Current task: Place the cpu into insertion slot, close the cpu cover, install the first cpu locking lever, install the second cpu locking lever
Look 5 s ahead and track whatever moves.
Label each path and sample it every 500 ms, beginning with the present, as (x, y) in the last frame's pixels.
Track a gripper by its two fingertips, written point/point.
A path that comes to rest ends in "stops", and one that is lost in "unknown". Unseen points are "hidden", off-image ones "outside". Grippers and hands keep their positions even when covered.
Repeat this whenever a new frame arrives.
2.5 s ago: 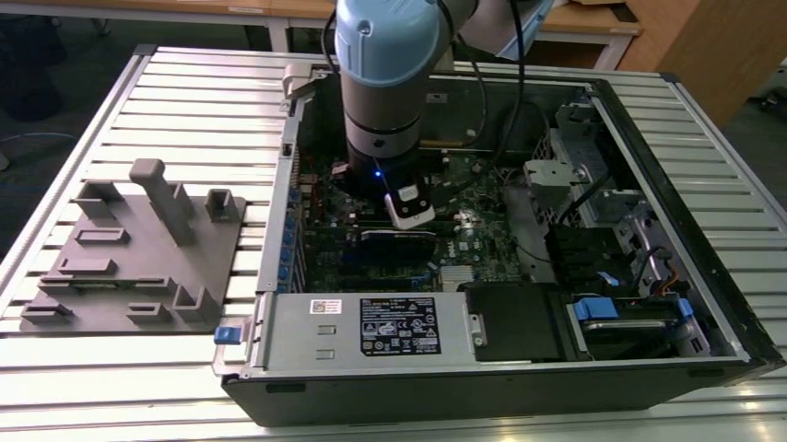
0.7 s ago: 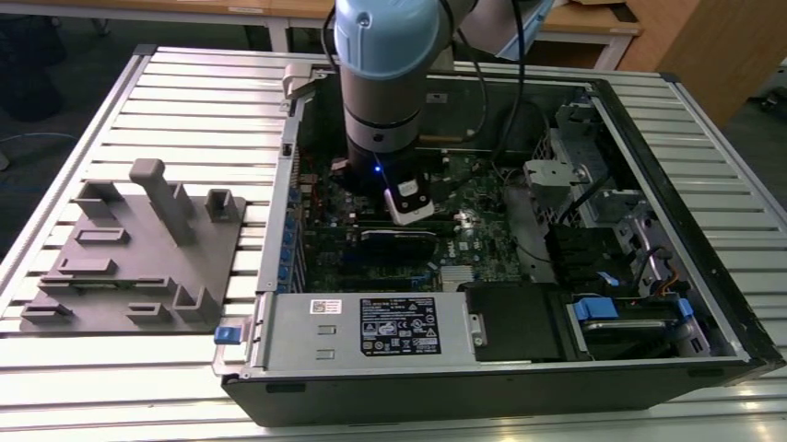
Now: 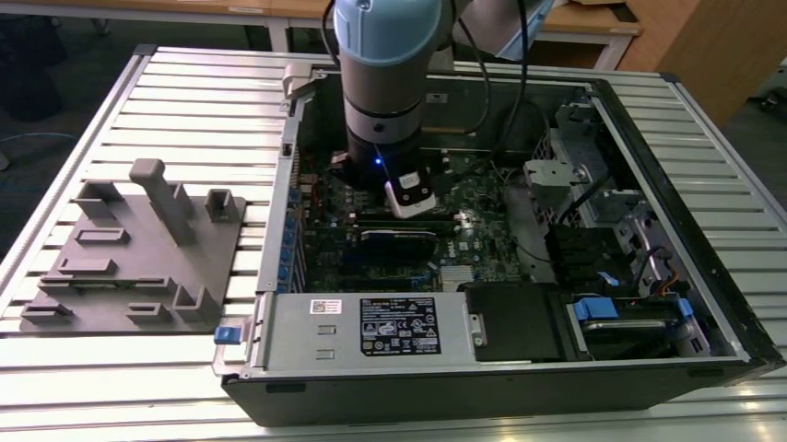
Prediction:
gripper: (380, 203)/(380, 203) (380, 200)/(380, 200) (380, 200)/(380, 200) (388, 200)/(388, 200) (397, 200)/(396, 200) (397, 195)/(396, 195) (396, 191)/(396, 191) (398, 191)/(398, 191) (406, 190)/(406, 190) stops

